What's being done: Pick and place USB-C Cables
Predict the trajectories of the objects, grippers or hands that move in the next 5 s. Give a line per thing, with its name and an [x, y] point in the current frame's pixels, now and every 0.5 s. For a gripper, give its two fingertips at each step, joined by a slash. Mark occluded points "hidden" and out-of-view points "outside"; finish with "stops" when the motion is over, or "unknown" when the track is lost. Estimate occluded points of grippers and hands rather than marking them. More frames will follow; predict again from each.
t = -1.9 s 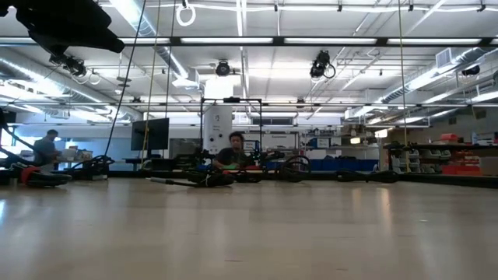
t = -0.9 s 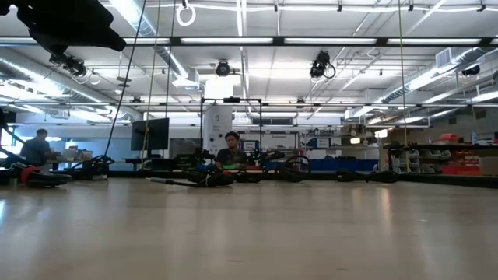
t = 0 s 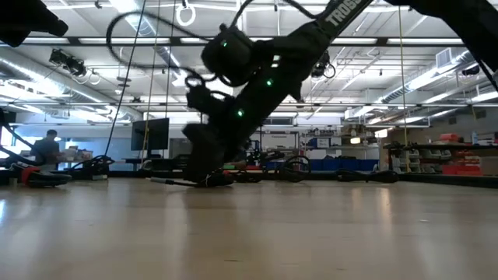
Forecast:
black cable bundle with grey plug: [199, 180] [218, 178] hidden hidden hidden hidden hidden hidden hidden hidden hidden
robot's left gripper: [61, 26]/outside [63, 32]/[34, 3] [70, 32]/[46, 6] [76, 31]/[56, 7] [80, 28]/[62, 6] [80, 28]/[62, 5] [80, 28]/[62, 5] [83, 29]/[66, 6] [75, 106]/[64, 99] [46, 146]/[33, 150] [48, 175]/[29, 182]
robot's right gripper: [185, 173]/[198, 168] [209, 168]/[211, 167] outside outside outside outside outside outside outside/[261, 17] [214, 0]/[222, 36] outside

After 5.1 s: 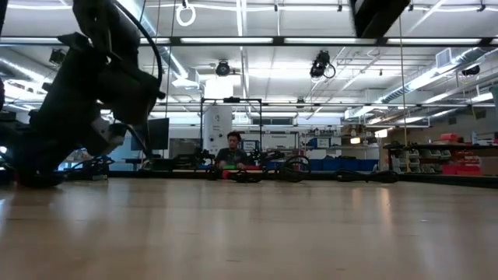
black cable bundle with red strap: [37, 178] [127, 119] [217, 60] [252, 19] [264, 4] hidden hidden hidden hidden hidden hidden
robot's left gripper: [44, 178]/[26, 185] [62, 181]/[53, 185] [214, 100]/[209, 95] outside outside [188, 46]/[176, 26] [162, 67]/[152, 58] [158, 66]/[149, 58] [161, 65]/[153, 57] [162, 64]/[153, 56] [180, 61]/[184, 54]

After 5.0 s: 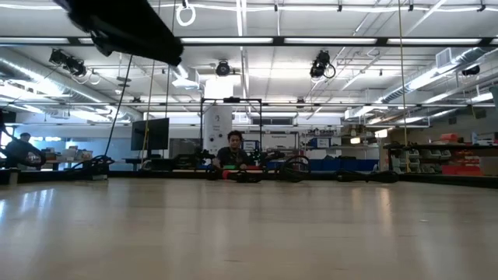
coiled black cable: [89, 169] [89, 169] [89, 169] [92, 169] [113, 166] [129, 140] [101, 86] [102, 83] [115, 69] [143, 68] [167, 76]
robot's left gripper: [180, 61]/[184, 54] [132, 133]/[138, 136] [107, 138]/[125, 147] [97, 168]/[113, 173] [127, 177]/[128, 177] [132, 132]/[128, 128] [97, 76]/[91, 70] [99, 72]/[92, 66] [122, 47]/[118, 42] [155, 28]/[148, 19] [109, 136]/[97, 128]
robot's right gripper: outside outside outside outside outside outside [163, 30]/[181, 54] [157, 33]/[166, 57] [154, 19]/[164, 50] [162, 41]/[166, 46] [291, 6]/[291, 11]

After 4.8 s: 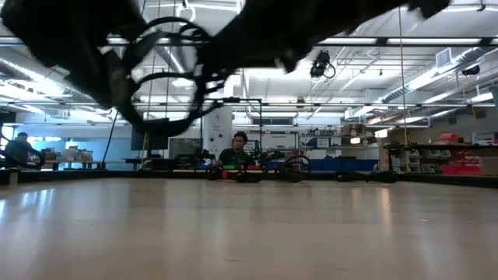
black cable bundle with red strap: [234, 176] [234, 176] [234, 176] [234, 176] [234, 176] [234, 176] [234, 176] [231, 176] [220, 169] [218, 136] [209, 87]
robot's left gripper: [117, 97]/[100, 80] [126, 129]/[119, 126] [123, 123]/[115, 119] [124, 122]/[117, 119] [125, 121]/[118, 117] [165, 110]/[169, 107] [218, 133]/[220, 136] [255, 170]/[254, 177] [230, 179]/[230, 179] [239, 96]/[239, 96] outside
robot's right gripper: [204, 56]/[207, 59] outside outside outside outside outside/[339, 23] [261, 36]/[264, 78] outside/[338, 31] outside/[387, 19] outside/[394, 46] outside/[243, 9]

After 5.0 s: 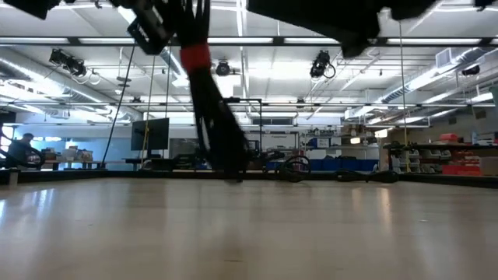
black cable bundle with red strap: [209, 87] [230, 82] [252, 76] hidden hidden hidden hidden hidden hidden hidden hidden
robot's left gripper: outside outside outside [173, 86]/[162, 68] [167, 82]/[156, 67] [166, 84]/[156, 69] [166, 84]/[156, 69] [166, 84]/[156, 69] [171, 79]/[162, 63] [267, 88]/[271, 86] [312, 140]/[321, 147]
robot's right gripper: outside/[243, 9] [174, 51]/[201, 74] [185, 54]/[192, 58] outside outside outside outside outside outside outside outside

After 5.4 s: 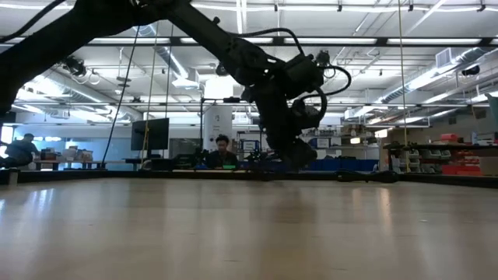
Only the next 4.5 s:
knotted black braided cable: [265, 170] [257, 172] [255, 173] [247, 172] [233, 172] [269, 103] [259, 63] [236, 65] [223, 70] hidden
robot's left gripper: [291, 158]/[298, 167] [296, 166]/[296, 166] [283, 136]/[289, 141] [266, 155]/[280, 163] [263, 166]/[263, 166] [304, 84]/[304, 84] outside outside outside [184, 2]/outside
robot's right gripper: outside outside outside outside outside outside outside [250, 54]/[275, 66] [183, 51]/[207, 70] [252, 11]/[255, 17]

